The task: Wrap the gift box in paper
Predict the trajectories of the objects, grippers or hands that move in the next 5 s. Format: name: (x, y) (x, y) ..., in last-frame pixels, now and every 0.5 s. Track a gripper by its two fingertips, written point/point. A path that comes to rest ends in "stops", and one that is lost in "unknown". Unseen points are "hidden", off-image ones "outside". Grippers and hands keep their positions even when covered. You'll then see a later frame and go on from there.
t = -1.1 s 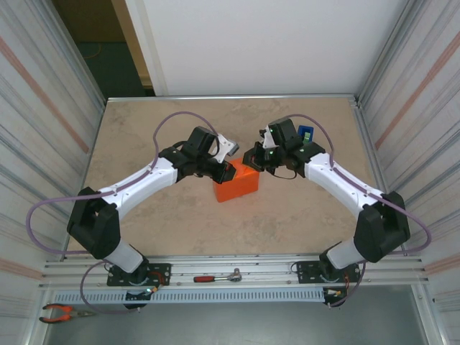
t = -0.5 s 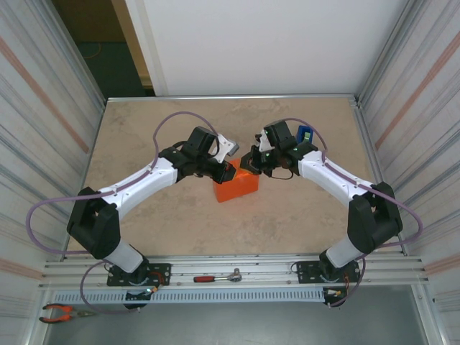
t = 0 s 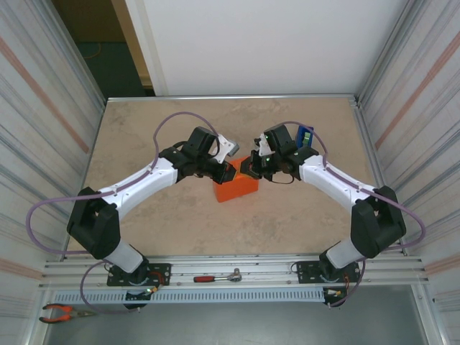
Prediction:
orange wrapped gift box: (236, 178) (236, 178) (236, 178) (236, 178) (236, 178) (236, 178) (236, 178) (236, 178) (236, 177) (235, 173) (229, 157)
robot's left gripper: (235, 174)/(235, 174) (235, 175)/(235, 175) (235, 174)/(235, 175) (235, 174)/(235, 175) (235, 175)/(235, 175) (235, 174)/(235, 175) (230, 164)/(242, 171) (199, 156)/(218, 161) (201, 202)/(220, 206) (203, 184)/(224, 186) (188, 148)/(209, 148)
robot's right gripper: (239, 172)/(239, 172) (240, 177)/(240, 177) (242, 182)/(242, 182) (241, 182)/(241, 182) (240, 184)/(240, 184) (255, 188)/(255, 188) (252, 188)/(252, 188) (264, 176)/(279, 187) (260, 188)/(278, 195) (254, 182)/(272, 188) (253, 154)/(271, 164)

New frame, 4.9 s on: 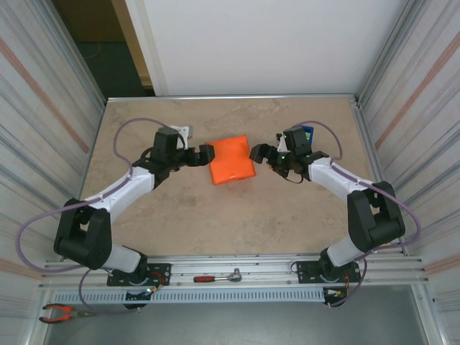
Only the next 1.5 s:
orange wrapped gift box: (231, 160) (226, 151) stops
robot's left gripper: (192, 151)/(213, 151) (152, 146)/(176, 144) (137, 171)/(162, 172) (142, 162)/(166, 164)
robot's right gripper: (251, 156)/(268, 165) (290, 148)/(312, 159) (315, 159)/(340, 166) (314, 164)/(337, 169)

